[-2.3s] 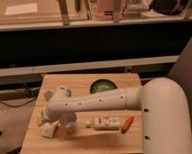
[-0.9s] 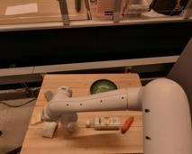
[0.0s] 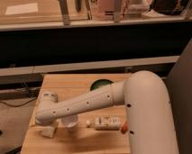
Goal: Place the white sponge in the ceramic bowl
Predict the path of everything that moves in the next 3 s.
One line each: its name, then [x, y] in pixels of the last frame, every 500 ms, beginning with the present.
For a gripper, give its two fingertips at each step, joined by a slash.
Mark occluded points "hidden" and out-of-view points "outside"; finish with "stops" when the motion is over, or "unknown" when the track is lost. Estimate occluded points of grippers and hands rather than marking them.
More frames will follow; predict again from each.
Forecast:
white sponge: [49, 129] [49, 129] [49, 129] [49, 129] [42, 129] [42, 129] [41, 127]
robot's right gripper: [56, 125]/[32, 126] [57, 126]/[34, 125] [57, 127]/[35, 124] [56, 127]/[35, 124] [50, 127]/[41, 125] [47, 126]/[46, 126] [47, 124]/[46, 124]

